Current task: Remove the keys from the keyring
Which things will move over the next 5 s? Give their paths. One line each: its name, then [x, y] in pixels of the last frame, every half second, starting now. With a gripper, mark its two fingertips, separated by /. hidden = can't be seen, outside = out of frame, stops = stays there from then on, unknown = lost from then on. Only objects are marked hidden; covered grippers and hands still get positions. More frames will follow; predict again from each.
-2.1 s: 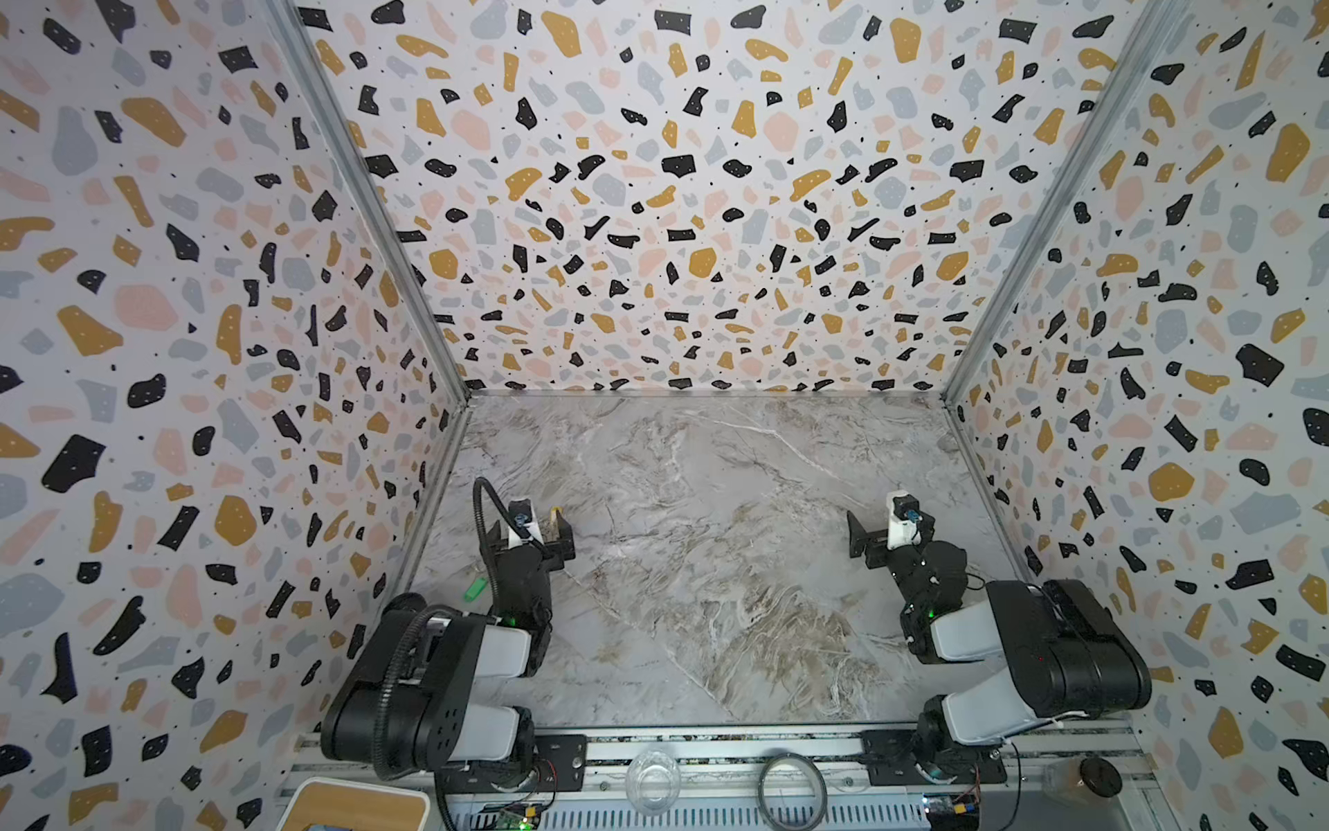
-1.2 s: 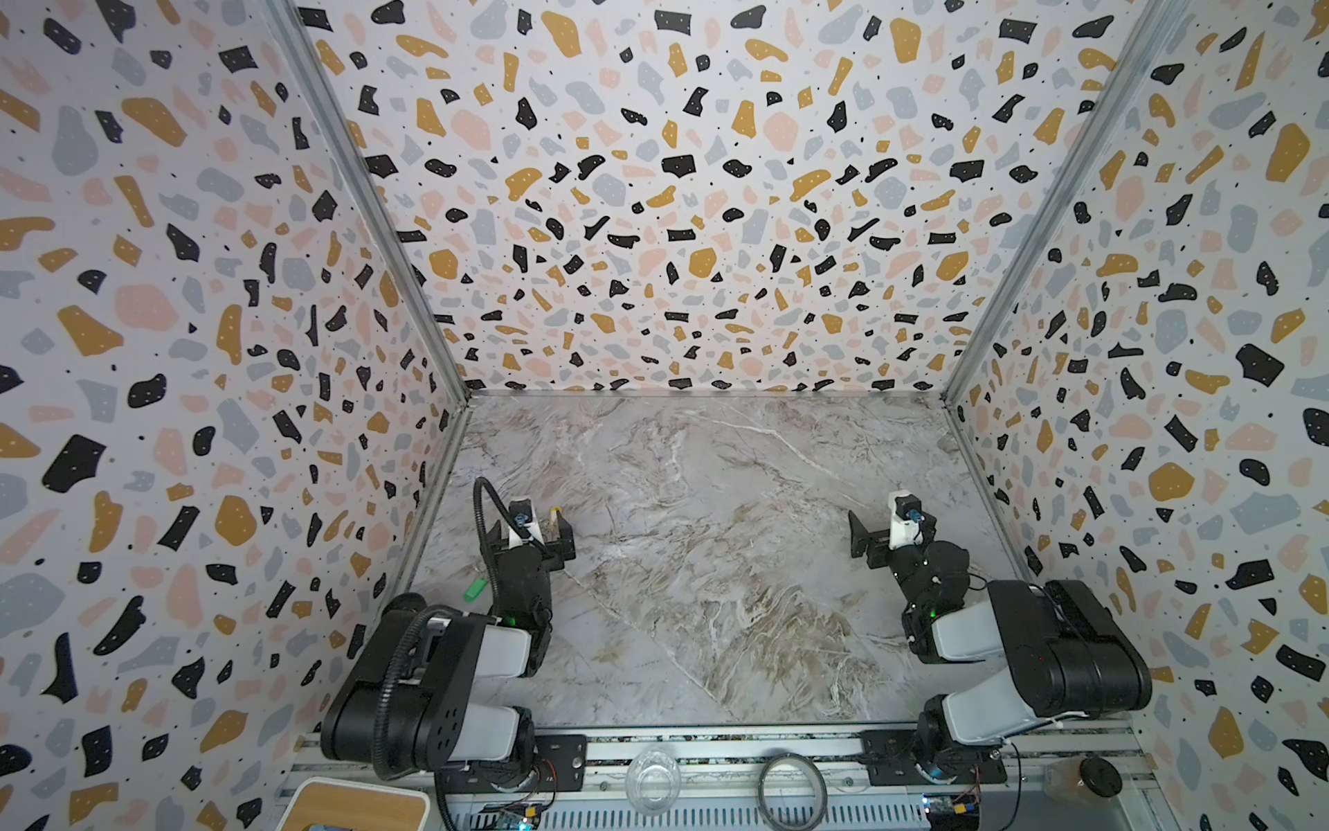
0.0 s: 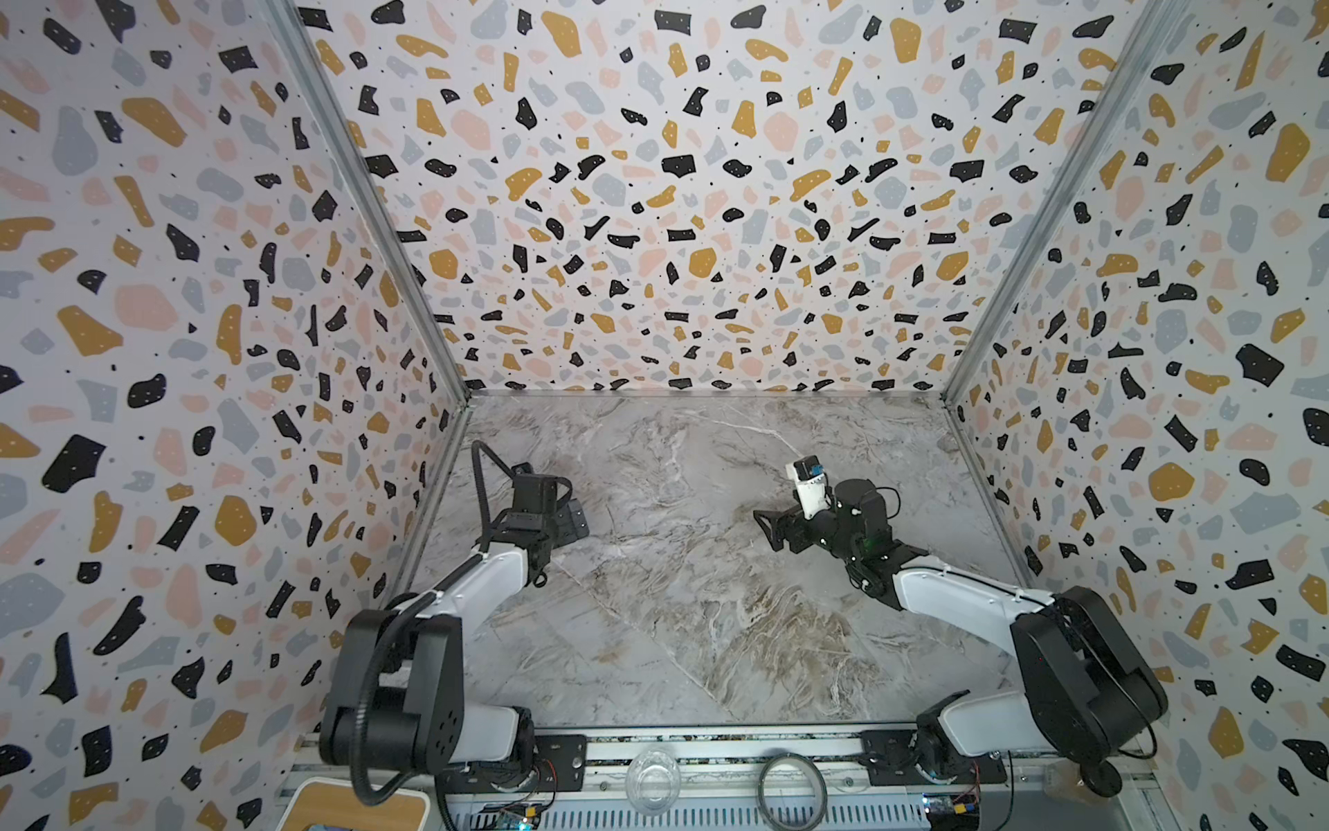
metal keyring: hidden hidden hidden hidden hidden [716, 526] [698, 543] [685, 553] stops
robot's left gripper: [522, 533]/[572, 517] [532, 548]/[580, 532] [558, 545]/[605, 532] [643, 540]/[687, 530] [723, 540]/[765, 540] [680, 526]/[728, 531] [605, 560]/[656, 561] [592, 563]/[644, 565] [591, 561]/[641, 565] [582, 550]/[629, 545] [580, 554]/[624, 546]
robot's right gripper: [758, 512]/[795, 493] [752, 518]/[788, 499] [753, 514]/[790, 495] [764, 508]/[804, 488] [801, 498]/[845, 482] [791, 507]/[823, 488] [706, 529]/[720, 512] [695, 551]/[704, 539] [706, 540]/[718, 528] [680, 554]/[687, 541] [672, 564]/[676, 556]

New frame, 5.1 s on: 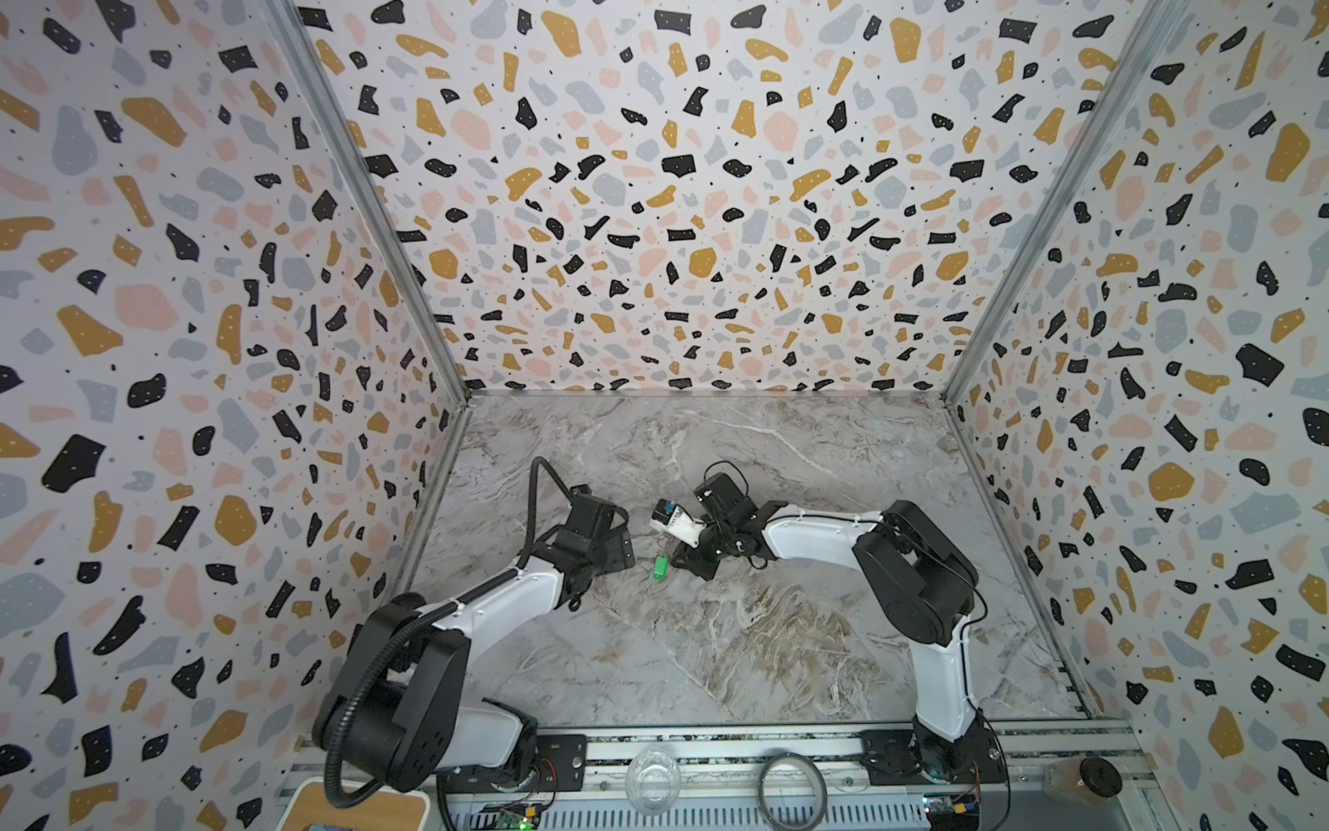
robot's left gripper: [580, 554]/[624, 546] [579, 557]/[623, 549] [579, 549]/[623, 542] [584, 534]/[627, 531] [596, 543]/[633, 543] [615, 569]/[652, 573] [625, 579]/[661, 585] [607, 547]/[644, 546] [602, 547]/[639, 545] [601, 549]/[637, 547] [599, 527]/[637, 528]
robot's right gripper: [672, 564]/[675, 557] [673, 561]/[673, 561] [674, 568]/[674, 568] [673, 559]/[673, 559] [677, 558]/[677, 558] [683, 563]/[684, 560] [688, 557]/[694, 545] [675, 559]/[683, 545] [672, 562]/[677, 552] [674, 559]/[674, 559] [675, 536]/[675, 536]

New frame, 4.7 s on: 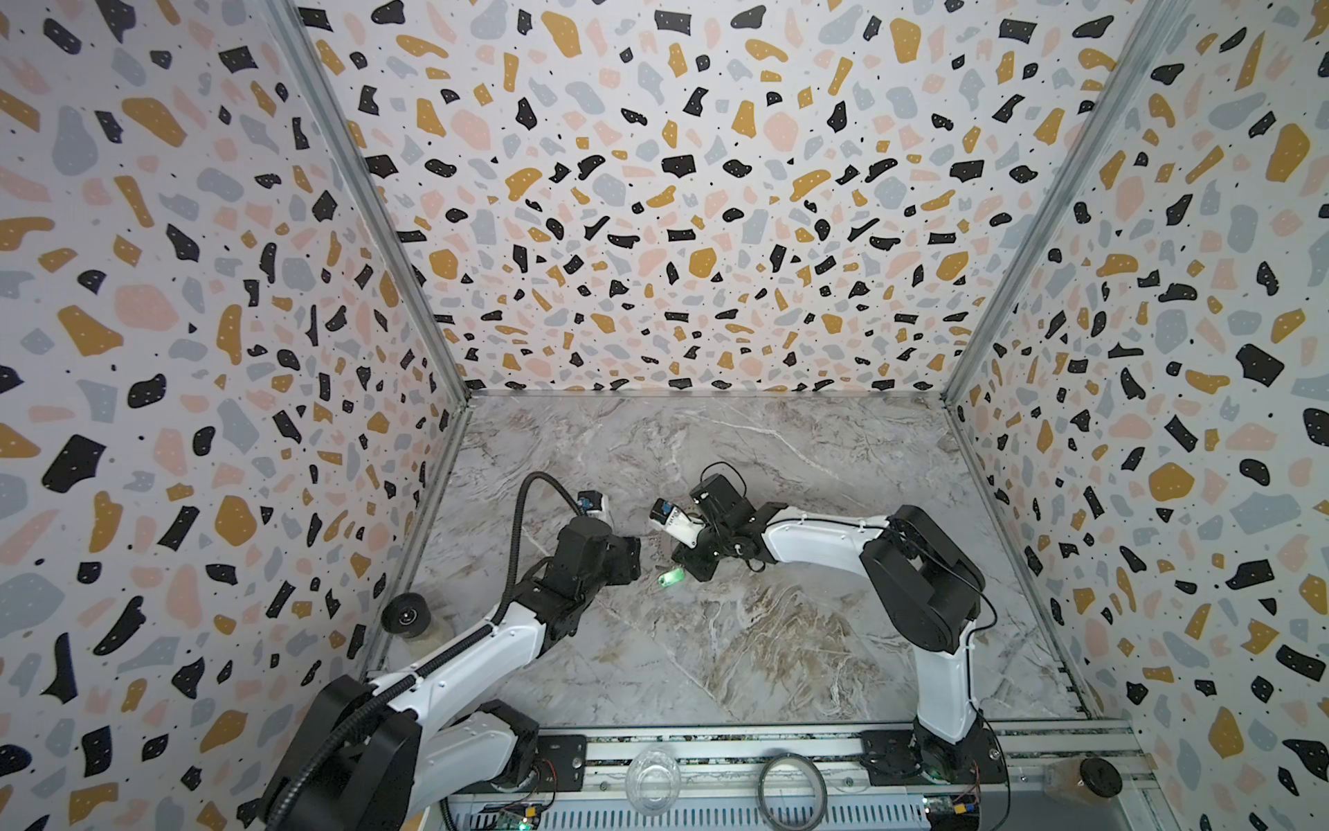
metal keyring: [677, 553] [680, 544] [683, 542] [693, 548] [698, 552] [699, 554] [701, 556] [702, 557] [709, 560] stops
key with yellow tag: hidden hidden [679, 540] [680, 558] [682, 569] [685, 573] [689, 575] [689, 579] [698, 585] stops
robot's left gripper: [600, 544]/[637, 543] [600, 520]/[636, 525] [627, 518]/[654, 534] [661, 529]/[675, 546] [682, 528]/[691, 542] [689, 534]/[696, 545] [696, 536]/[700, 542] [699, 540]/[699, 540] [708, 540]/[708, 541] stops
robot's right gripper: [674, 557]/[674, 556] [675, 527]/[675, 526] [681, 527]/[681, 526] [693, 524]/[693, 524] [695, 534]/[695, 533] [696, 534]/[696, 534] [696, 535]/[696, 535] [697, 538]/[697, 536] [730, 518]/[732, 494] [731, 556]/[734, 529] [715, 553]/[719, 525]

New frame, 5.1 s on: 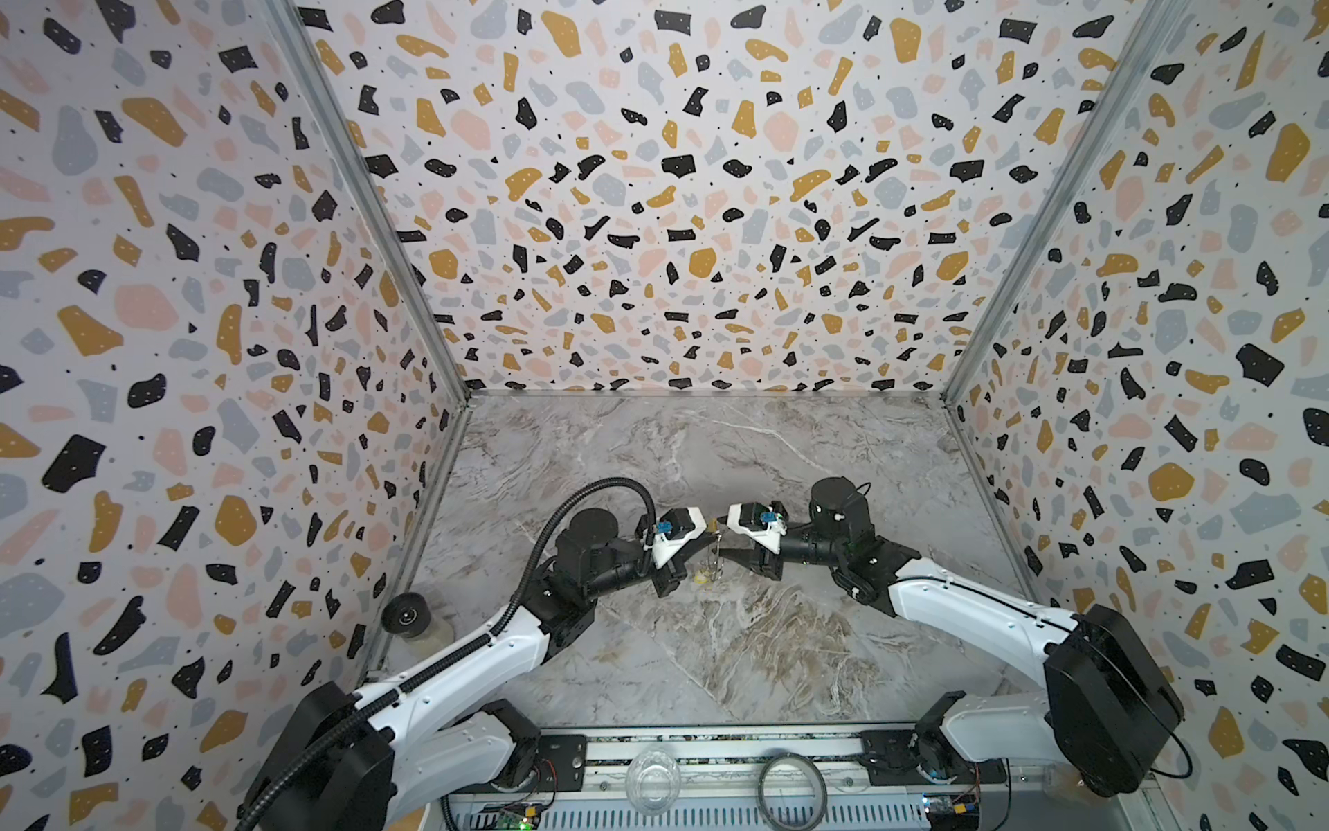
robot's left gripper: [715, 537]/[715, 538] [714, 537]/[715, 538] [714, 540]/[714, 540] [712, 542]/[713, 543] [709, 551]/[710, 551] [710, 549]/[710, 550] [711, 552]/[711, 553] [711, 551]/[712, 553] [686, 527]/[693, 539] [696, 526]/[702, 537] [705, 535]/[710, 545]

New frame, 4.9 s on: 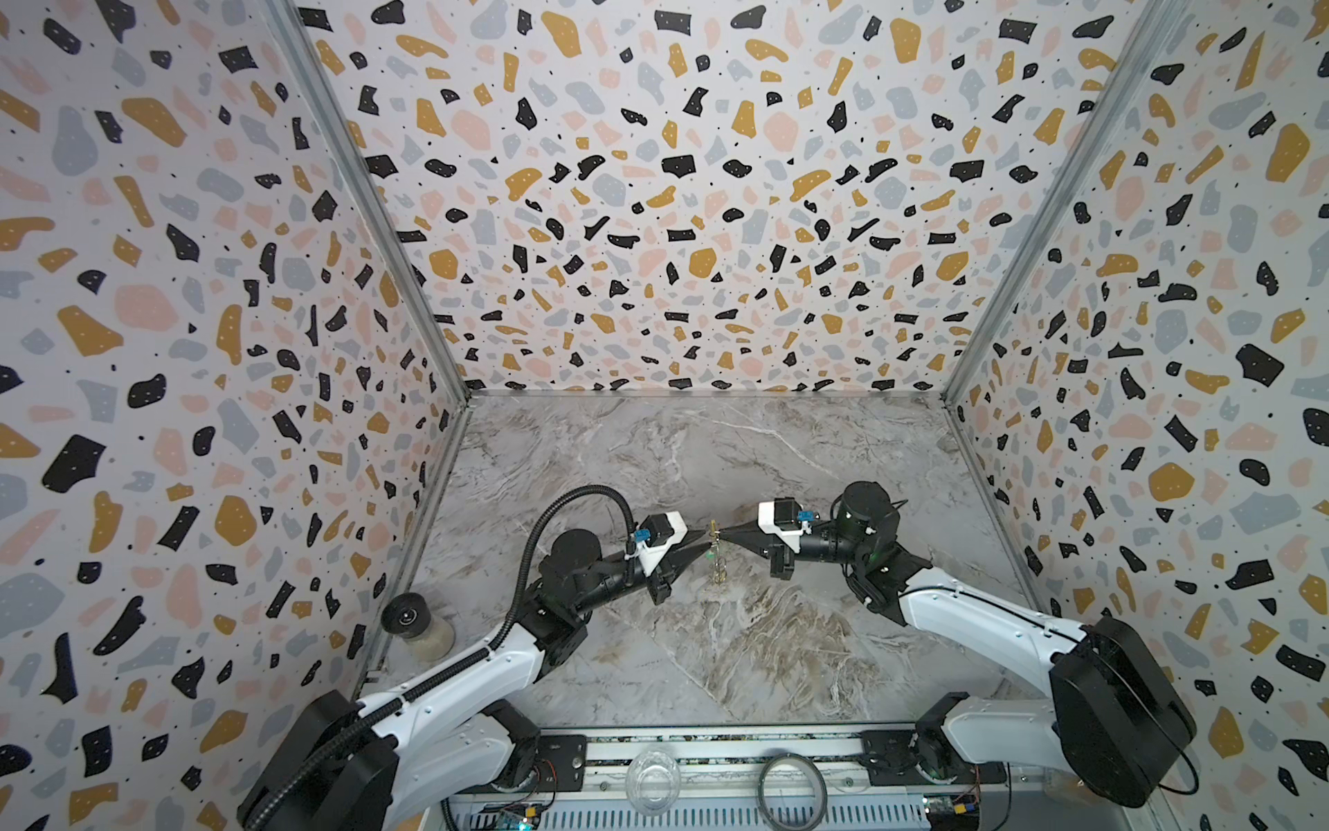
key with yellow tag: [718, 575] [717, 581] [700, 592] [706, 597] [710, 601] [710, 602] [713, 601] [717, 602] [721, 588] stops
robot's right gripper: [721, 532]/[721, 532] [720, 535]/[720, 535] [721, 539]/[721, 533] [746, 536]/[749, 514] [735, 552]/[736, 539] stops

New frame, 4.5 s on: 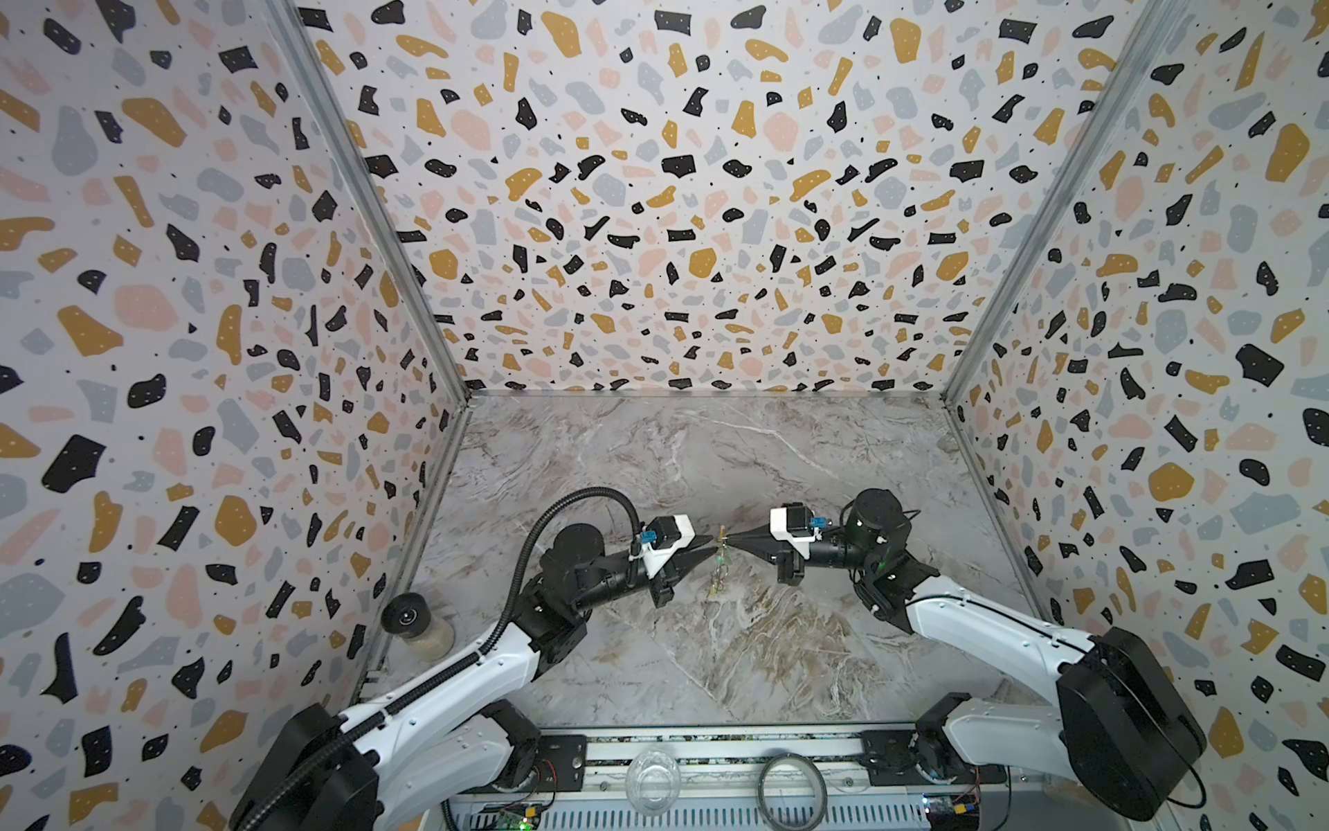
robot's right gripper: [727, 538]/[727, 538] [726, 540]/[726, 539] [724, 542]/[724, 542] [743, 535]/[746, 514] [729, 573]/[729, 549] [718, 574]/[718, 557] [713, 564]/[713, 561] [714, 561]/[714, 558] [721, 554]/[721, 552] [725, 548]/[726, 546] [730, 541]/[731, 539]

